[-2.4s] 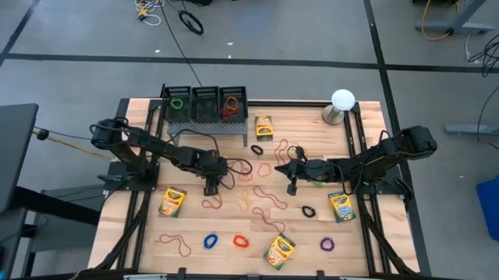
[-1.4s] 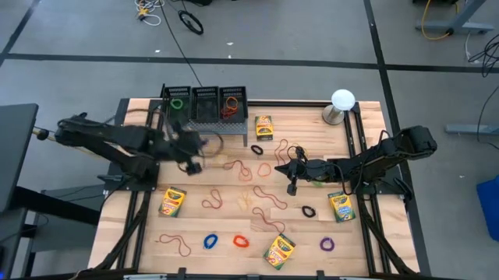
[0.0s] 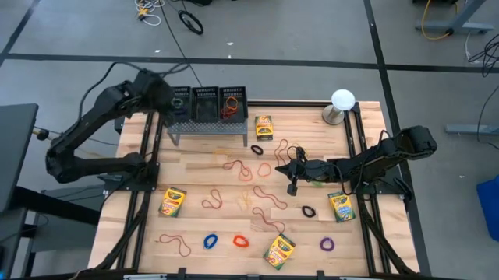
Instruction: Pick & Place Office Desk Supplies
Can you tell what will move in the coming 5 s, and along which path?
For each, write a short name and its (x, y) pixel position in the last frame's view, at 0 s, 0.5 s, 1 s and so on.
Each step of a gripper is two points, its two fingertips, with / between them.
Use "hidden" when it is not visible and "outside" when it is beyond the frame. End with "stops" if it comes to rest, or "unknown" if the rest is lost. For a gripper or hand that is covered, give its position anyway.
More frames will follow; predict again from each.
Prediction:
yellow crayon box: (172, 201) (172, 201) (172, 201) (172, 201) (179, 208) (181, 209) (183, 208) (187, 203) hidden (199, 171) (200, 173)
robot's left gripper: (170, 100)/(175, 107) (183, 151)/(183, 153) (179, 186)/(178, 189) (178, 187)/(177, 197) (189, 196)/(189, 196) (185, 194)/(184, 200) (187, 199)/(186, 203) (190, 191)/(190, 191) (195, 166)/(195, 166) (199, 166)/(199, 166) (201, 176)/(201, 176)
robot's right gripper: (276, 169)/(276, 169) (274, 168)/(274, 167) (271, 179)/(271, 179) (271, 183)/(271, 183) stops

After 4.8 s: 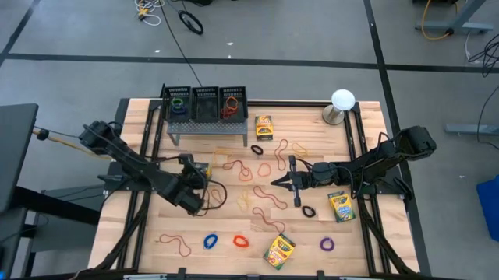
yellow crayon box: (200, 173) (199, 173) (199, 174) (198, 174) hidden hidden (198, 141) (200, 105) (201, 91) (203, 90) (205, 91)
robot's left gripper: (200, 171)/(200, 172) (199, 175)/(200, 178) (200, 175)/(200, 183) (198, 167)/(198, 176) (196, 176)/(196, 176) (191, 160)/(191, 161) (195, 133)/(195, 133) (195, 91)/(195, 91) (199, 80)/(199, 80) (201, 81)/(201, 81) (204, 83)/(204, 83)

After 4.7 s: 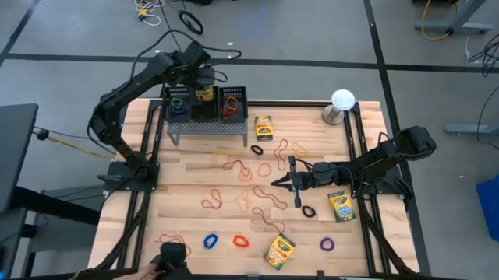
robot's left gripper: (203, 83)/(203, 83) (204, 81)/(204, 83) (203, 77)/(203, 81) (210, 95)/(210, 96) (229, 137)/(229, 137) (220, 163)/(220, 164) (219, 167)/(219, 167) stops
robot's right gripper: (271, 185)/(271, 184) (271, 185)/(271, 184) (271, 185)/(271, 184) (270, 181)/(270, 180) (270, 167)/(270, 166) (286, 162)/(288, 160) (313, 184)/(321, 177) (300, 156)/(308, 151) (299, 156)/(308, 149) (301, 157)/(301, 157) (279, 145)/(279, 145)

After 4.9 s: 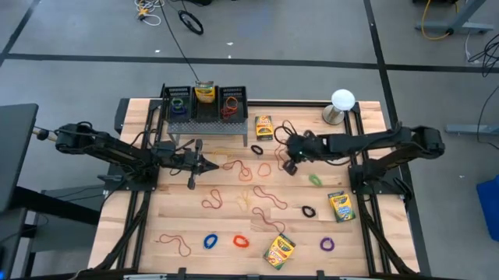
robot's right gripper: (286, 151)/(286, 151) (256, 113)/(256, 113) (240, 99)/(240, 99) (235, 102)/(238, 98) (243, 119)/(244, 117) (263, 158)/(263, 157) (269, 158)/(269, 158) (259, 149)/(266, 146) (259, 148)/(264, 147) (257, 152)/(262, 148) (260, 152)/(264, 149)

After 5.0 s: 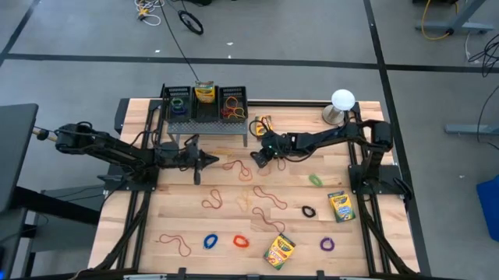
black hair tie: (256, 156) (256, 156) (256, 156) (256, 156) (251, 157) (246, 159) (239, 156) (213, 131) (191, 110) (180, 103) (178, 102)
robot's left gripper: (219, 159)/(219, 159) (219, 155)/(219, 156) (220, 154)/(220, 155) (219, 155)/(219, 156) (224, 153)/(226, 160) (237, 157)/(238, 163) (235, 153)/(236, 154) (214, 130)/(215, 131) (182, 102)/(183, 103) (176, 94)/(177, 95) (174, 94)/(180, 97)
robot's right gripper: (260, 152)/(264, 149) (260, 155)/(264, 151) (259, 158)/(263, 154) (260, 154)/(261, 153) (245, 158)/(245, 158) (243, 158)/(243, 158) (242, 160)/(245, 155) (256, 170)/(259, 164) (259, 173)/(260, 172) stops

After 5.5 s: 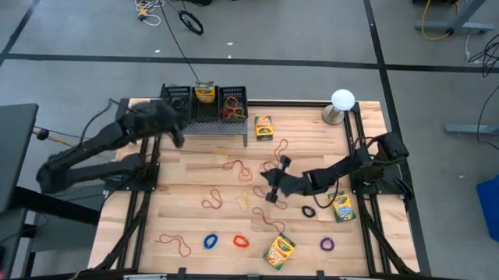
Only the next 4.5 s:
red rubber band: (212, 200) (212, 200) (212, 200) (212, 200) (212, 200) (214, 194) (219, 158) (226, 114) (230, 107) (232, 107)
robot's left gripper: (192, 117)/(194, 121) (214, 158)/(214, 159) (218, 186)/(217, 193) (217, 197)/(217, 207) (214, 203)/(214, 207) (215, 201)/(215, 201) (226, 149)/(226, 149) (228, 99)/(228, 99) (232, 98)/(233, 100) (229, 100)/(231, 105)

